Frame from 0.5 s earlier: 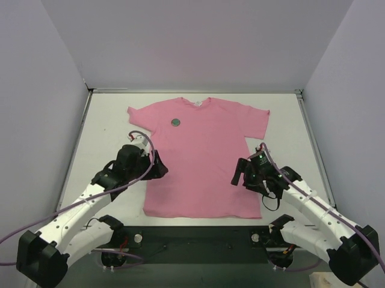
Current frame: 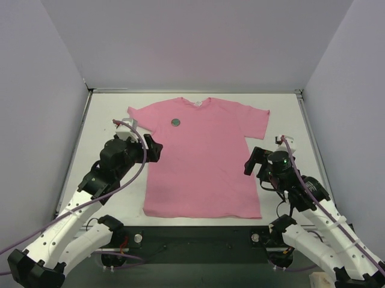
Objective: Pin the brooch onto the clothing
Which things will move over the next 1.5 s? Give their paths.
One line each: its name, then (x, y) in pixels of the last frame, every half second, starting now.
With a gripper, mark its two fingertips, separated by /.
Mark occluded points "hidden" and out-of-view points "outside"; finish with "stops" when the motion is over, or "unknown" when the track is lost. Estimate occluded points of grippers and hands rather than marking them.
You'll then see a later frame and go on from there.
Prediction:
robot's left gripper: (142, 144)/(161, 145) (133, 142)/(153, 142) (126, 144)/(146, 142) (119, 146)/(140, 141)
robot's right gripper: (246, 164)/(269, 170) (252, 152)/(277, 156) (246, 150)/(270, 149) (244, 146)/(269, 145)

